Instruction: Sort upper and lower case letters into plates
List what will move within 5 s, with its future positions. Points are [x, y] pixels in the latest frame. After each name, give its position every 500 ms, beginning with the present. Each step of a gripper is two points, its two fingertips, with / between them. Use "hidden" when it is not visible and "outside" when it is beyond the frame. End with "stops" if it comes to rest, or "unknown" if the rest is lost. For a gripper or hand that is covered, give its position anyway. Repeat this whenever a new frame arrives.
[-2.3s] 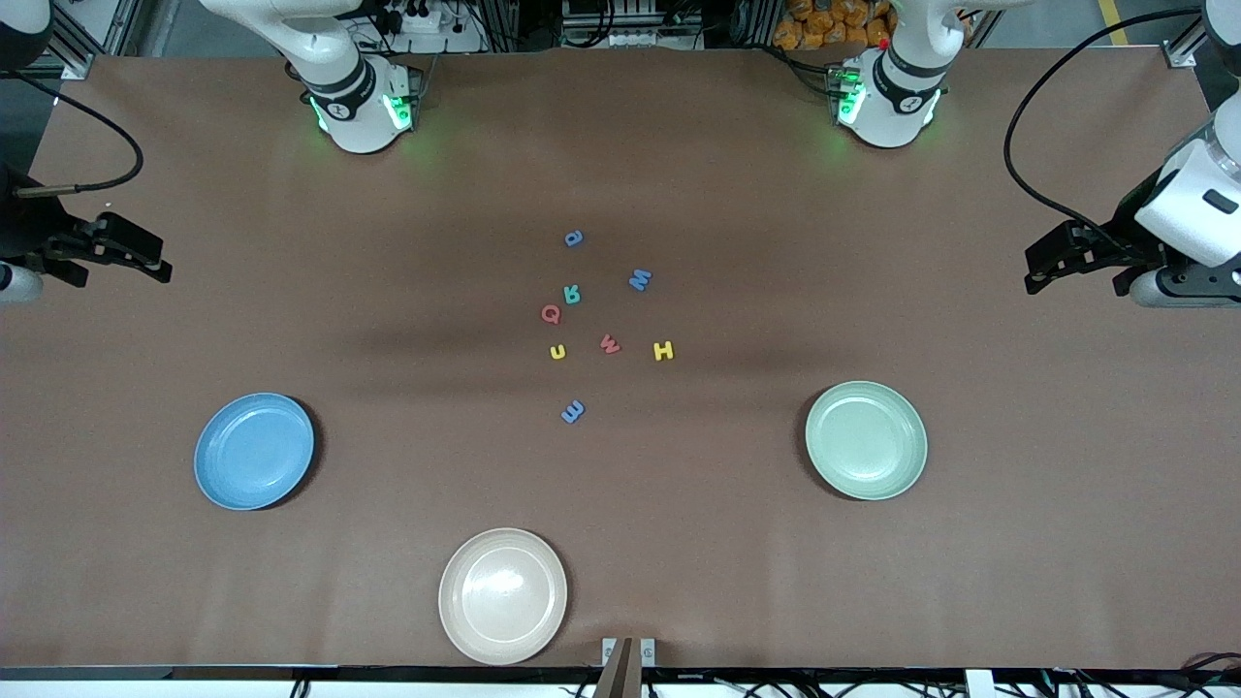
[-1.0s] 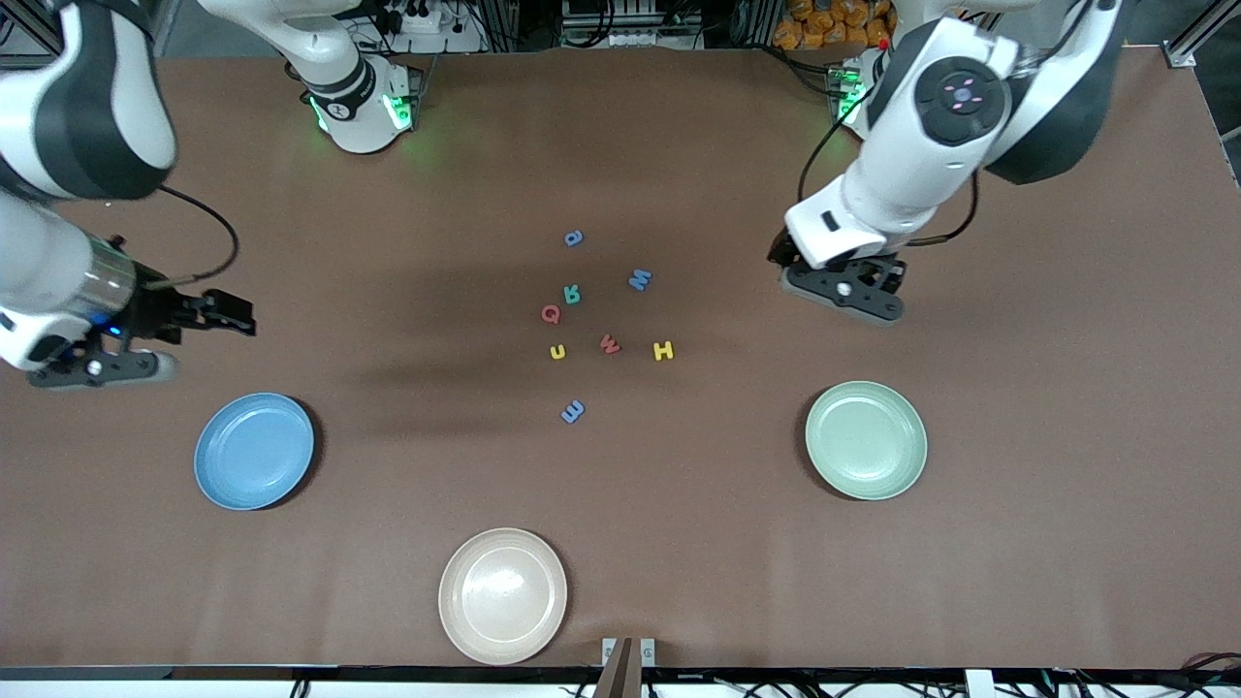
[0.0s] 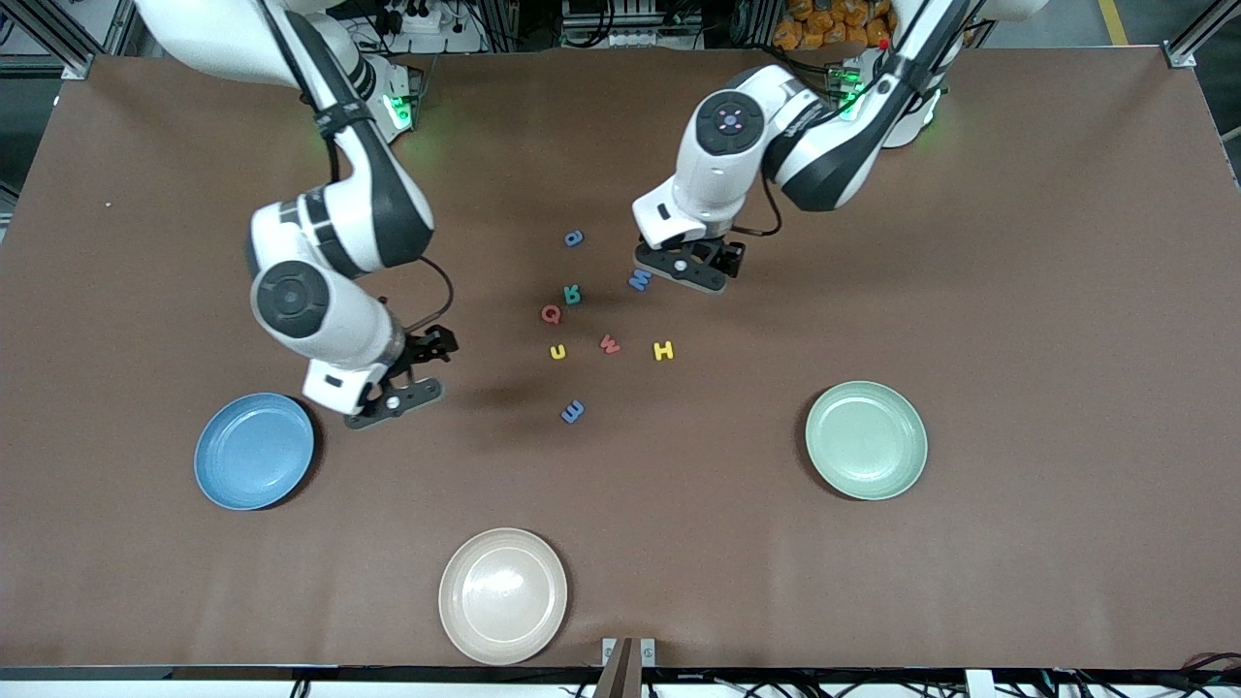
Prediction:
blue capital W: [640, 279] [640, 279] hidden hidden hidden hidden [690, 321] [776, 363] [863, 405] [921, 439] [892, 445]
robot's left gripper: [657, 256]/[710, 276] [622, 262]/[668, 279] [623, 268]/[660, 281] [622, 267]/[657, 278] [624, 269]/[655, 279] [630, 278]/[647, 282] [673, 330]/[692, 332] [800, 388]/[820, 384] [871, 411]/[893, 407] [913, 437]/[934, 432] [882, 443]/[905, 438]
robot's right gripper: [388, 378]/[443, 356] [410, 389]/[461, 366] [406, 389]/[454, 365] [417, 385]/[464, 361] [433, 384]/[479, 359] [450, 381]/[495, 355] [482, 372]/[527, 347] [529, 364]/[572, 340] [533, 365]/[575, 341] [545, 360]/[570, 347] [548, 362]/[561, 356]

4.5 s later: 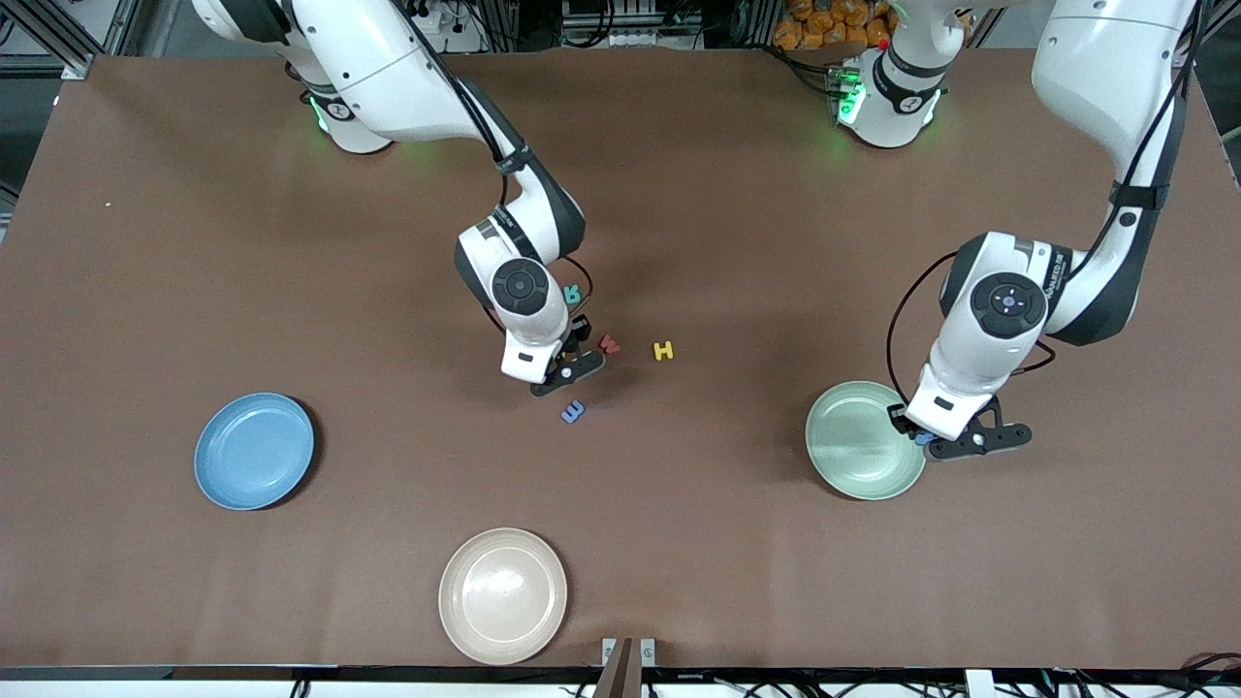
blue capital W: [923, 438] [894, 445] [867, 449] stops
robot's left gripper: [912, 435]/[933, 431] [886, 443]/[907, 439] [834, 436]/[887, 424] [737, 400]/[789, 389] [670, 356]/[721, 350] [649, 342]/[696, 340] [649, 340]/[690, 338] [648, 344]/[689, 342] [648, 350]/[687, 348] [654, 354]/[680, 352] [667, 365]/[684, 364]
robot's right gripper: [544, 361]/[570, 347] [550, 360]/[562, 354] [482, 388]/[496, 384] [393, 405]/[408, 402] [297, 435]/[313, 429] [225, 455]/[247, 444] [292, 462]/[341, 430] [405, 430]/[456, 408] [454, 409]/[507, 409] [485, 394]/[534, 407] [521, 388]/[564, 413]

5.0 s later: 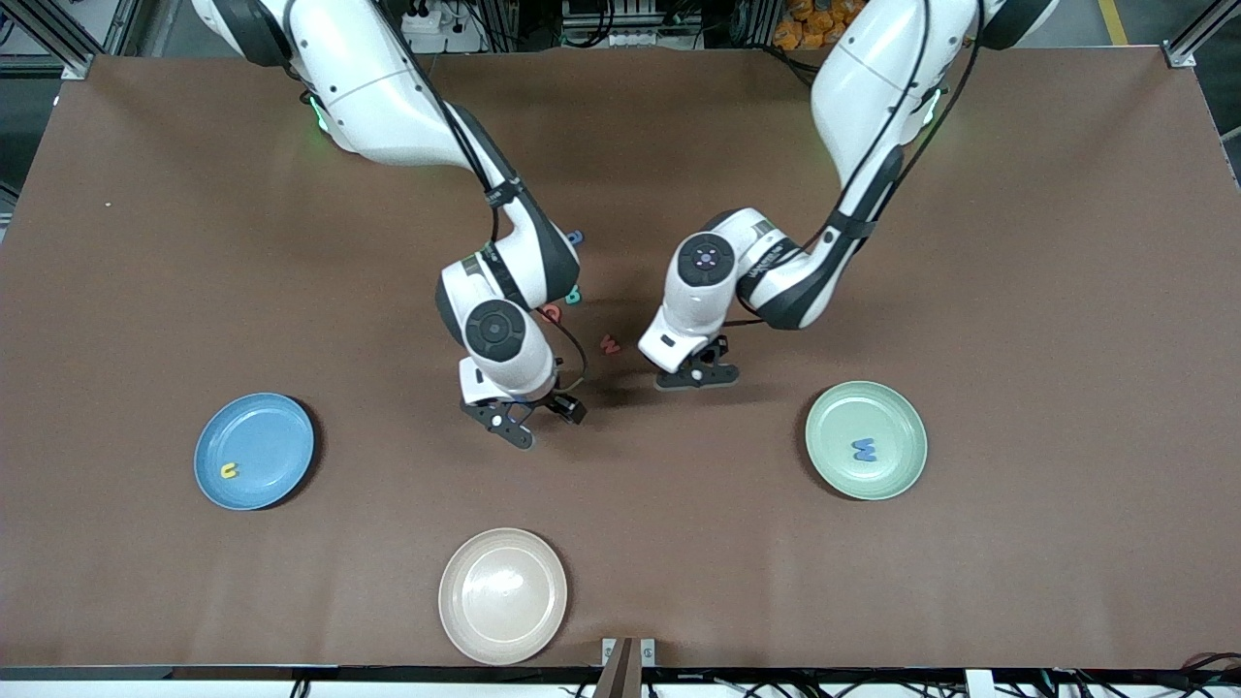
yellow capital H: hidden [810, 423] [842, 431] [877, 436] stops
robot's left gripper: [669, 368]/[687, 366] [764, 416]/[783, 413] [840, 435]/[860, 433] [873, 436]/[892, 435] [870, 437]/[908, 433] [819, 429]/[873, 425] [695, 375]/[748, 376] [603, 306]/[653, 310] [564, 281]/[611, 282] [559, 297]/[604, 296] [554, 295]/[595, 293]
robot's right gripper: [526, 388]/[568, 414] [546, 398]/[584, 428] [558, 405]/[583, 425] [571, 409]/[583, 417] [531, 424]/[545, 430] [424, 423]/[439, 424] [297, 430]/[313, 428] [224, 439]/[252, 432] [271, 448]/[324, 427] [301, 446]/[353, 424] [300, 446]/[351, 424]

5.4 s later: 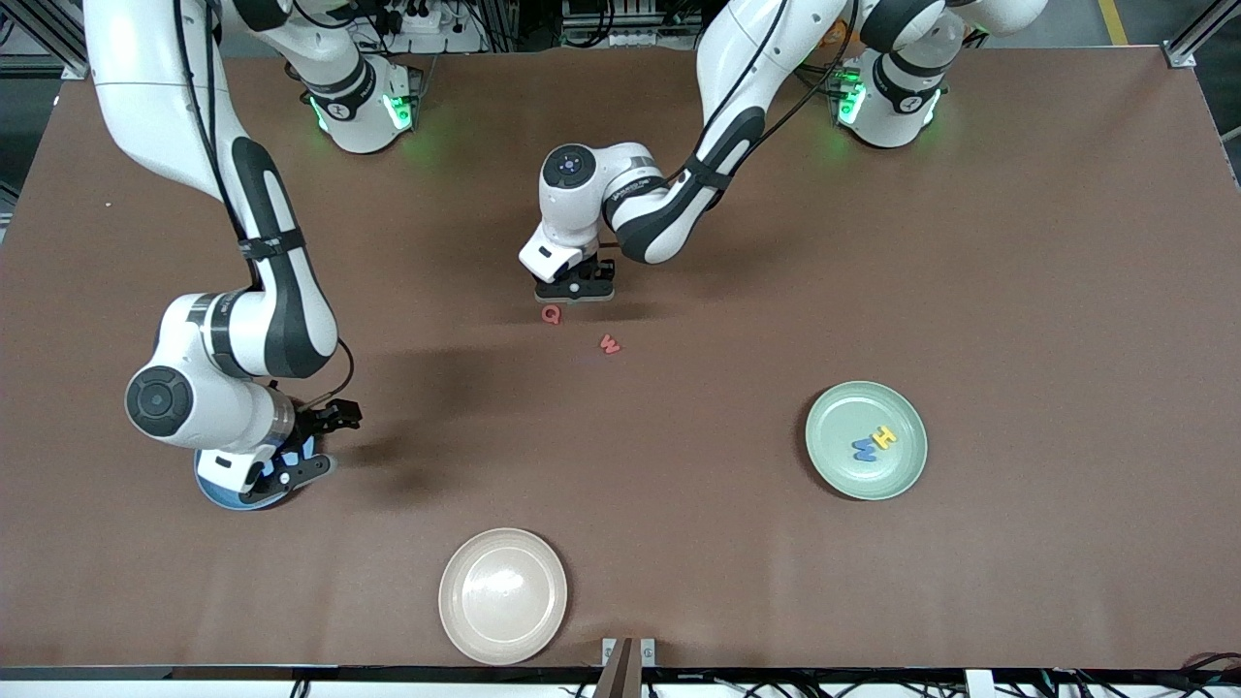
robot's left gripper: [558, 295]/[586, 294] [565, 295]/[579, 294] [600, 321]/[616, 318] [726, 384]/[744, 382] [845, 412]/[864, 411] [862, 412]/[880, 411] [868, 415]/[891, 413] [846, 414]/[903, 410] [804, 406]/[861, 399] [759, 392]/[815, 382] [642, 354]/[697, 345]
robot's right gripper: [303, 445]/[354, 423] [337, 433]/[390, 418] [383, 405]/[436, 389] [478, 356]/[530, 339] [534, 304]/[581, 287] [539, 267]/[584, 253] [550, 244]/[594, 231] [549, 244]/[592, 231] [564, 241]/[581, 236] [540, 279]/[558, 275] [431, 362]/[451, 357]

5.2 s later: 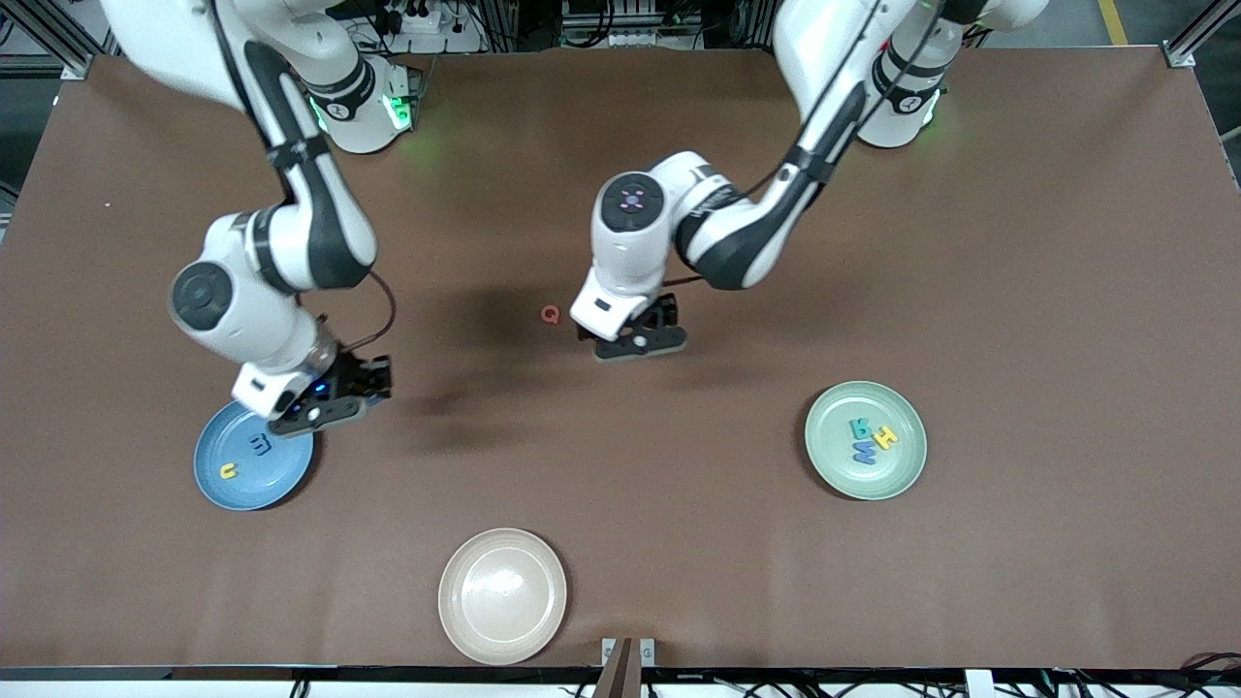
red capital Q: [551, 314] hidden [551, 314] hidden hidden hidden hidden hidden hidden hidden [849, 435]
robot's left gripper: [598, 342]/[650, 333] [551, 319]/[596, 311] [535, 309]/[573, 301] [540, 312]/[576, 304] [538, 316]/[573, 309] [537, 319]/[569, 312] [541, 318]/[560, 314] [563, 347]/[582, 342] [731, 394]/[754, 390] [861, 420]/[883, 419] [880, 433]/[929, 431]
robot's right gripper: [364, 400]/[384, 394] [268, 452]/[289, 446] [244, 446]/[290, 432] [248, 447]/[300, 430] [262, 446]/[313, 428] [265, 445]/[315, 428] [277, 443]/[327, 426] [343, 433]/[392, 416] [466, 407]/[511, 378] [557, 360]/[595, 329] [580, 361]/[618, 332]

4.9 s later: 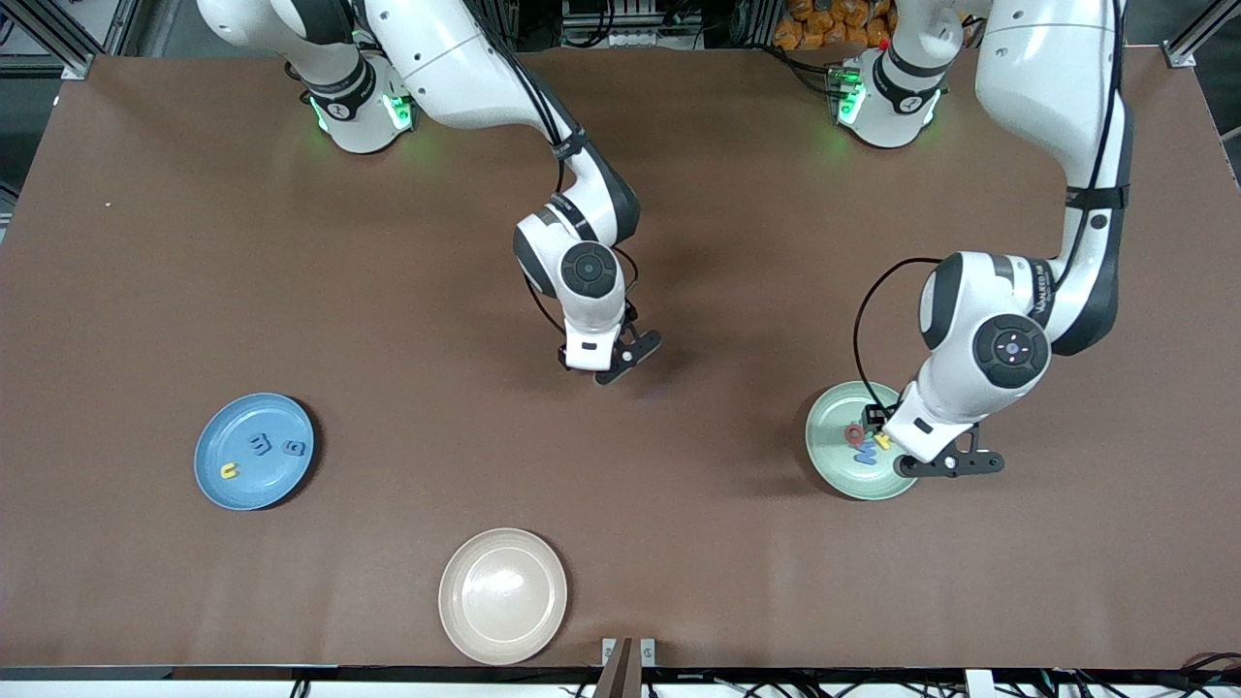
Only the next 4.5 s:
robot's left gripper: [877, 431]/[921, 428] [945, 406]/[1015, 400] [987, 335]/[1063, 330] [1017, 285]/[1096, 279] [1019, 275]/[1098, 269] [1009, 258]/[1089, 254] [1004, 255]/[1084, 252] stops
robot's right gripper: [580, 360]/[618, 331] [588, 367]/[623, 340] [605, 360]/[612, 355] [607, 354]/[610, 351] [571, 369]/[575, 367] [442, 426]/[448, 424] [282, 457]/[288, 457] [196, 445]/[201, 445] [184, 449]/[226, 449] [179, 453]/[238, 448]

